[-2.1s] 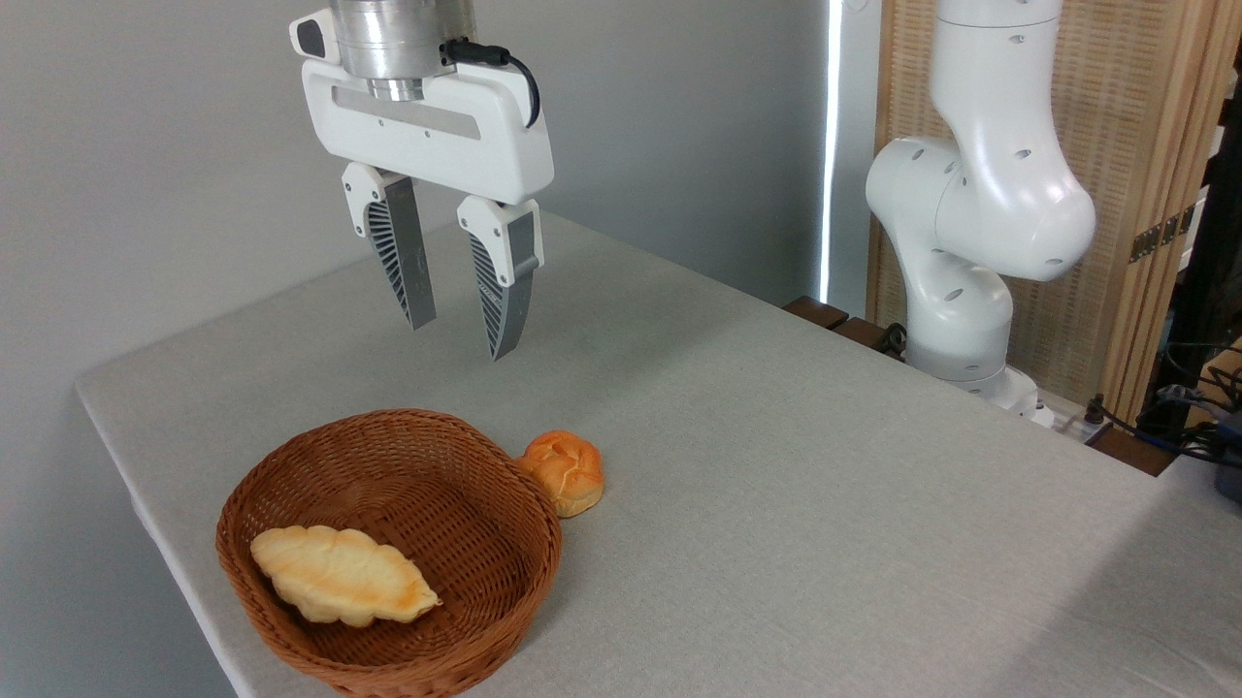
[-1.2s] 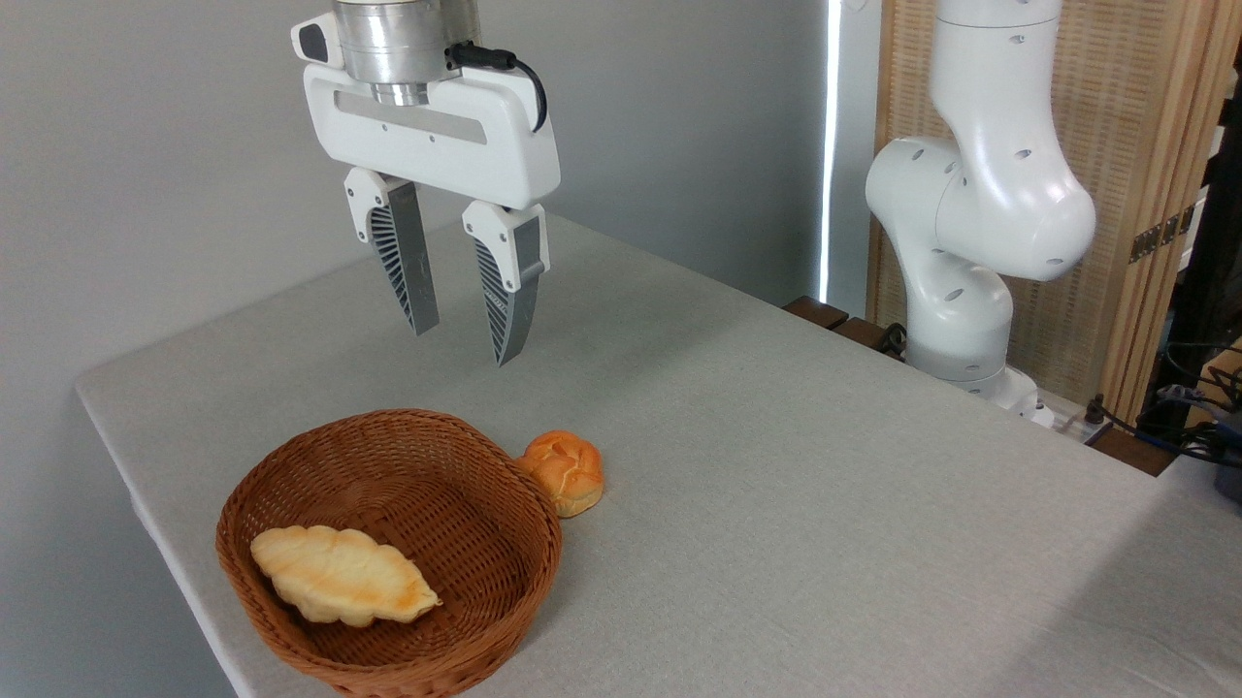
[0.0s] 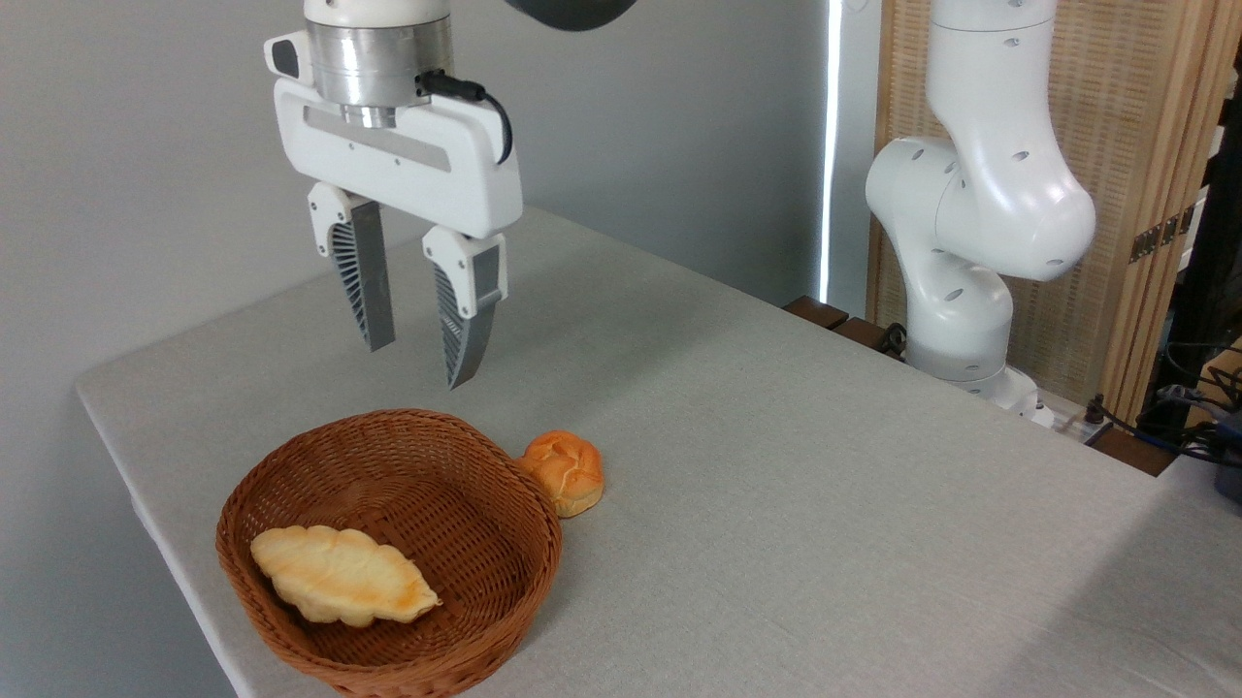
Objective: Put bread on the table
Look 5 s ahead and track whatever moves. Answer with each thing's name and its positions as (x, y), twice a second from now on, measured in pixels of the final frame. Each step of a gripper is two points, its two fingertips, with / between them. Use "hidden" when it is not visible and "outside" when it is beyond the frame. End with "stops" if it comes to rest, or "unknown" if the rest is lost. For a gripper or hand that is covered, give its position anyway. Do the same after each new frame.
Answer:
long pale bread: (344, 576) (344, 576) (344, 576) (344, 577) (346, 574) (349, 566) (349, 564) (348, 563) (349, 561) (354, 542) (407, 476)
robot gripper: (382, 347)/(460, 386) (397, 382)/(427, 427) (398, 435)/(390, 492) (385, 510)/(356, 580) (383, 552)/(345, 622) (384, 556)/(344, 627) (383, 552)/(344, 622) (379, 552)/(345, 616) (372, 560)/(352, 604) (374, 540)/(360, 577) (428, 468)/(425, 502)

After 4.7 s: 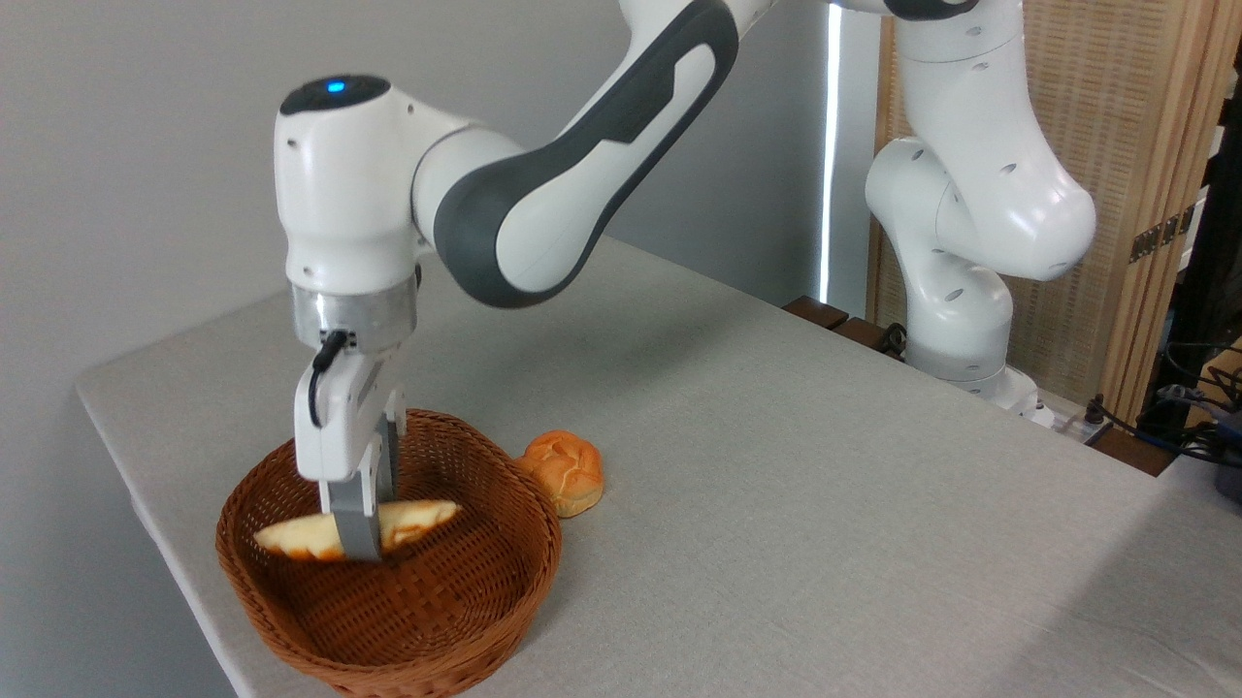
long pale bread: (357, 529) (440, 440) (556, 399) (636, 390) (656, 390) (664, 406) (675, 425) stops
robot gripper: (376, 525)/(365, 560) (462, 430)/(465, 463) (572, 390)/(594, 414) (647, 387)/(671, 404) (666, 390)/(688, 406) (662, 381)/(694, 410) (632, 352)/(676, 402) (543, 320)/(601, 377) (442, 311)/(511, 361) (424, 316)/(496, 362) (440, 327)/(513, 370)

